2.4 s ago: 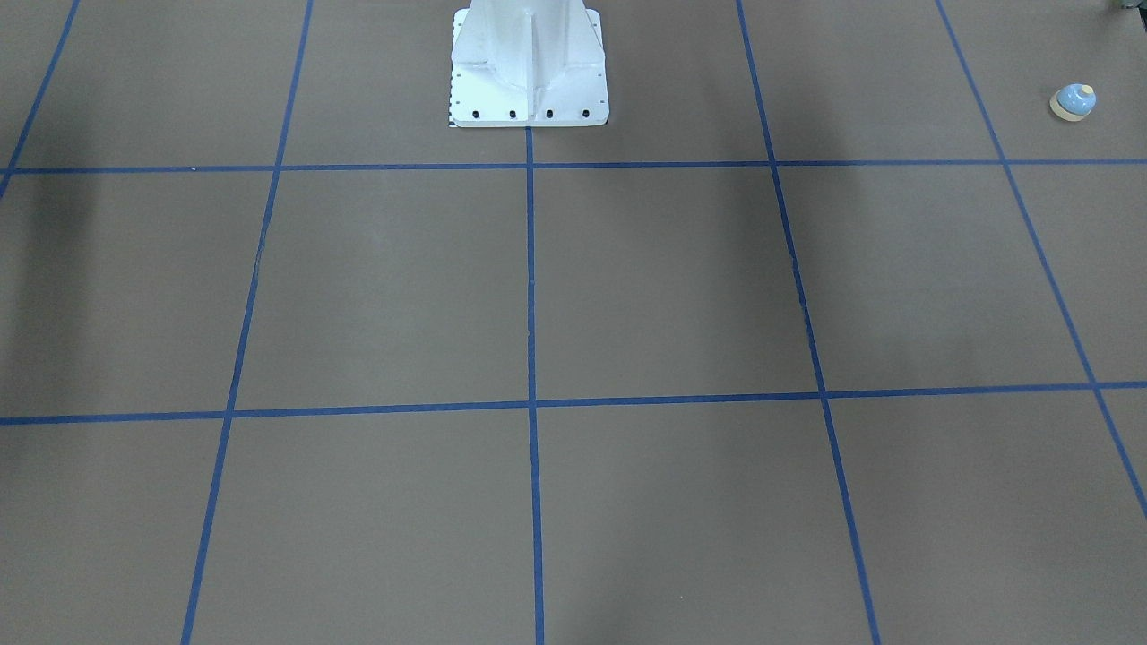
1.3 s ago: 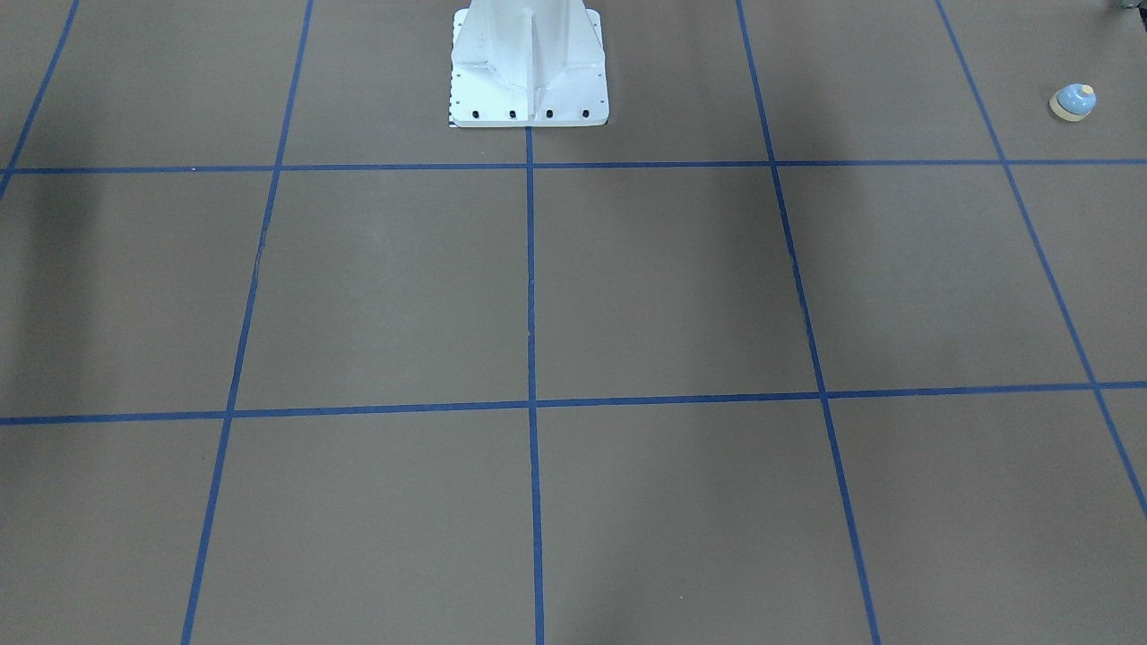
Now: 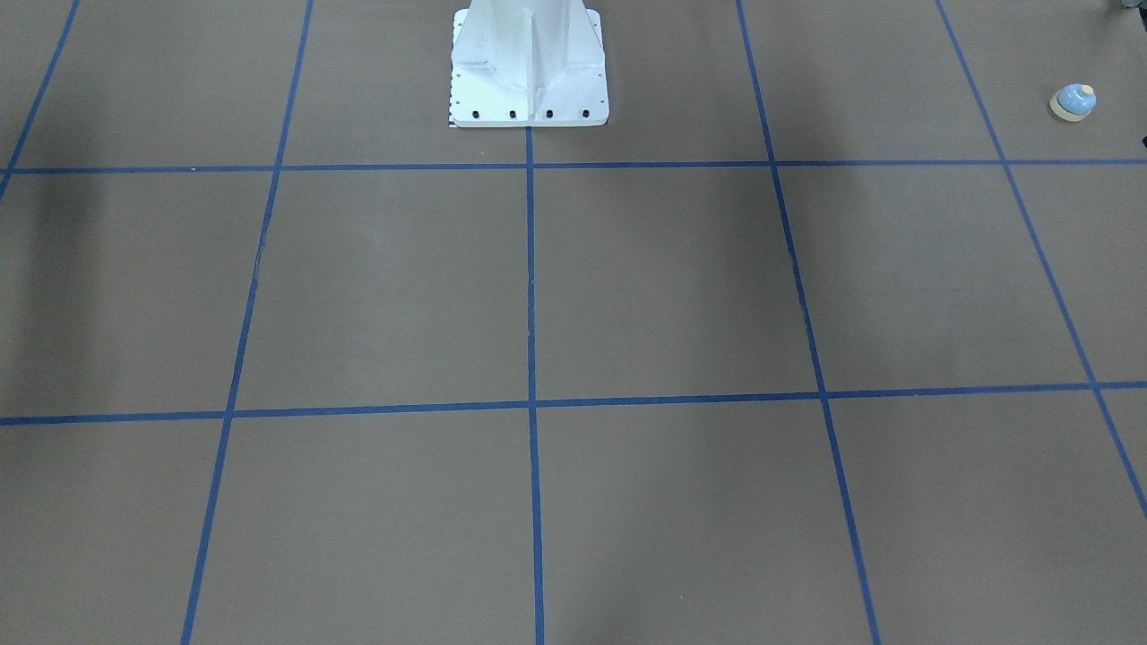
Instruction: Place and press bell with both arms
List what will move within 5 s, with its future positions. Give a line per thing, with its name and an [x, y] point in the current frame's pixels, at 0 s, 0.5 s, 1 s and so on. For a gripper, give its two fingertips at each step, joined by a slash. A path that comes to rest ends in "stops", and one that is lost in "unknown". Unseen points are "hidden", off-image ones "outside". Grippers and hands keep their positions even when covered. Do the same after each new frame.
robot's left gripper: outside/[1139, 150] outside/[1123, 154] outside/[1109, 157] [1138, 117]/[1090, 113] [1126, 104]/[1081, 99] [1118, 99]/[1073, 94] [1111, 106]/[1065, 105] [1108, 108]/[1062, 107] [1098, 108]/[1055, 106] stops
robot's right gripper: outside outside outside outside [8, 231]/outside [18, 230]/outside [24, 229]/outside [27, 228]/outside [28, 223]/outside stops

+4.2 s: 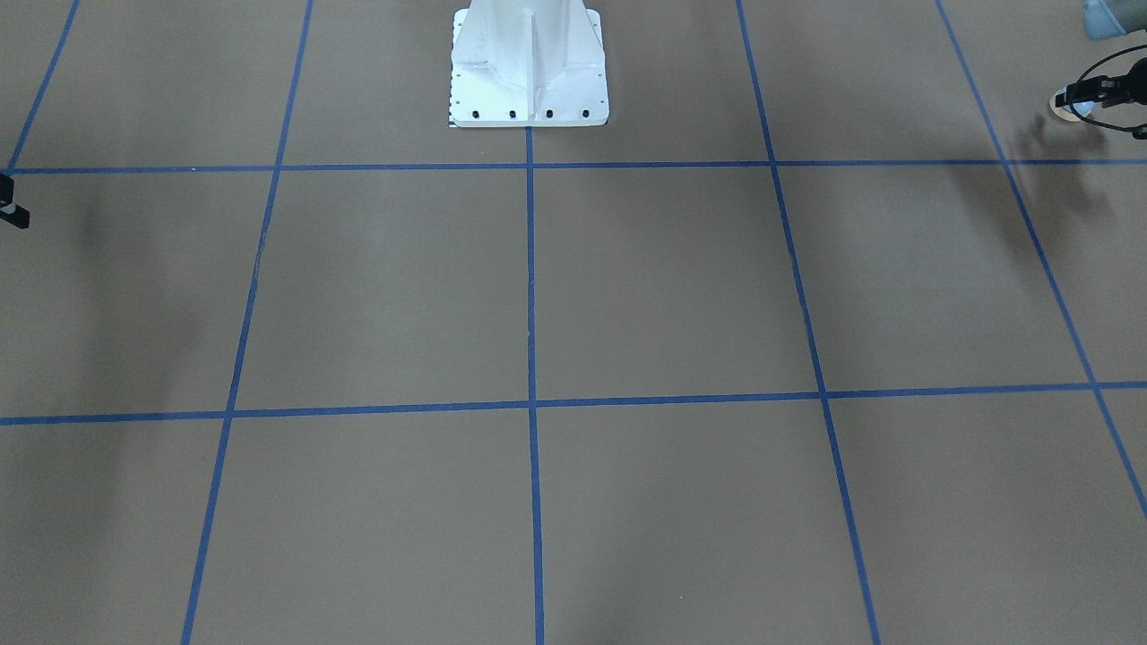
small blue bell with cream base: [1072, 102] [1072, 102] [1072, 102] [1072, 102] [1072, 102] [1070, 102] [1062, 104] [1053, 108] [1027, 118] [872, 181] [718, 244]
robot's left gripper: [1098, 107]/[1055, 105] [1097, 106]/[1055, 104] [1097, 105]/[1056, 104] [1097, 107]/[1055, 106] [1094, 109]/[1054, 107] [1083, 110]/[1055, 108] [1076, 113]/[1049, 110] [1065, 116]/[1038, 112] [1043, 139]/[1013, 138] [950, 203]/[915, 204] [723, 261]/[681, 263]

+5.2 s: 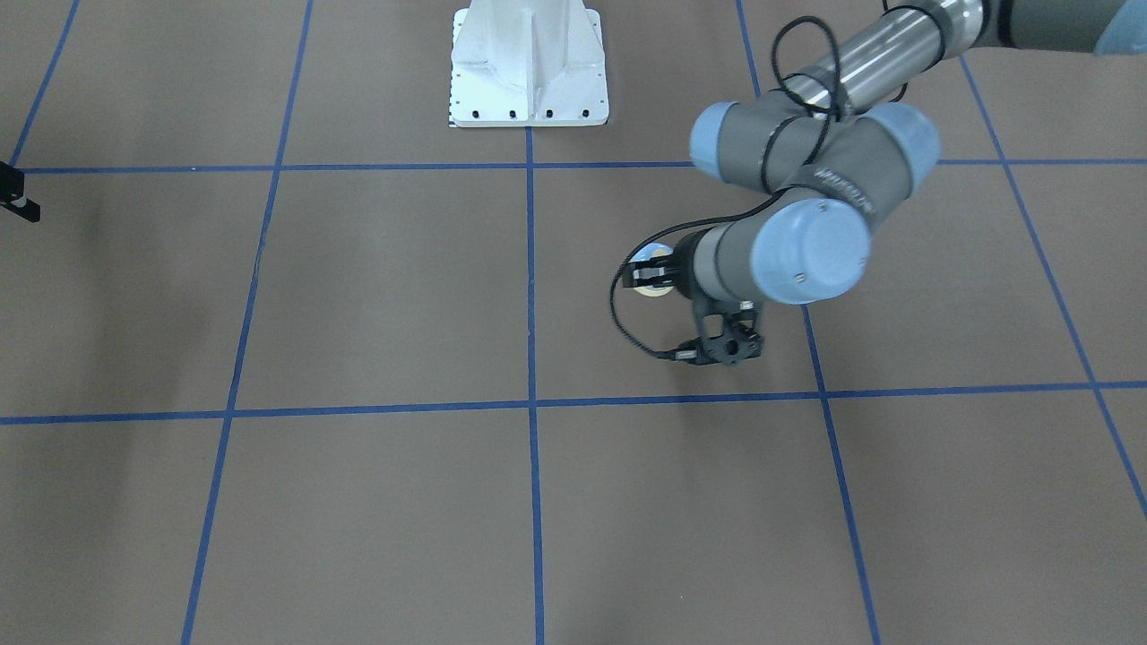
small blue bell with cream base: [654, 271] hidden hidden hidden hidden [530, 312] stops
robot's left gripper: [646, 280]/[602, 284] [564, 308]/[521, 313] [549, 308]/[508, 312] [557, 311]/[499, 315] [613, 312]/[547, 319] [761, 268]/[701, 271] [855, 253]/[797, 252] [871, 250]/[813, 250] stops
robot's right gripper: [41, 218]/outside [42, 223]/outside [43, 225]/outside [59, 229]/outside [195, 253]/[123, 264] [412, 246]/[377, 244] [515, 267]/[515, 267] [548, 289]/[548, 289] [547, 297]/[547, 297] [539, 305]/[539, 305] [534, 304]/[534, 304]

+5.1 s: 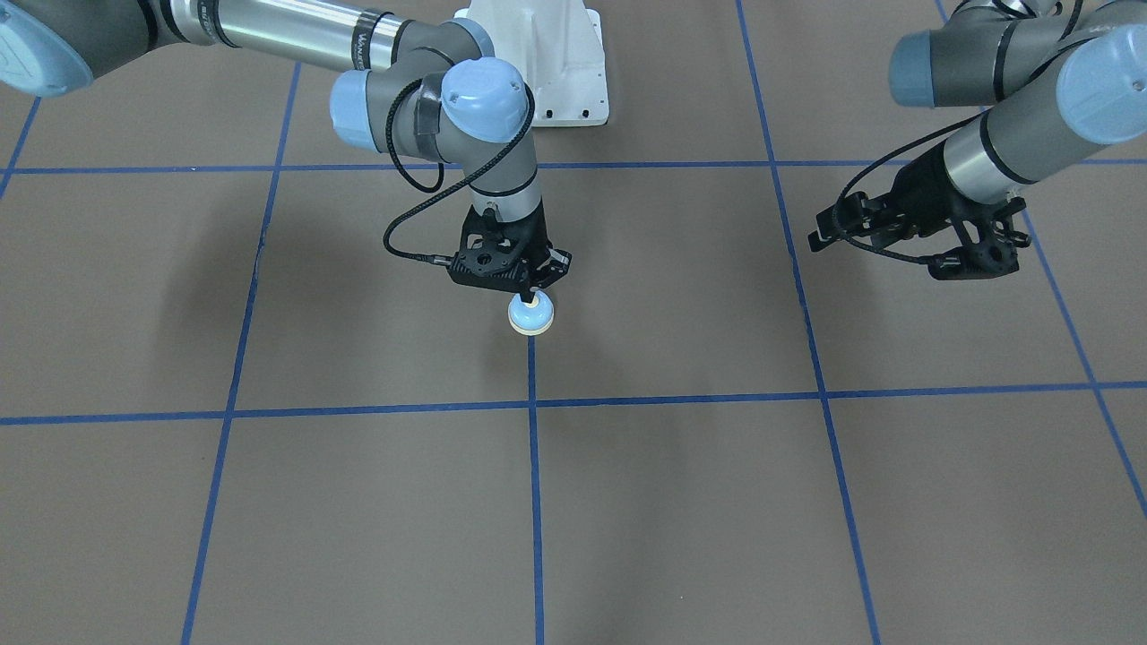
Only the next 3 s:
robot's left gripper: [870, 246]/[813, 245] [871, 247]/[814, 246] [905, 248]/[847, 245] [1028, 232]/[969, 222] outside/[1098, 194] outside outside
robot's right gripper: [532, 302]/[532, 302] [462, 288]/[462, 288] [293, 281]/[293, 281] [81, 271]/[36, 273] outside outside outside

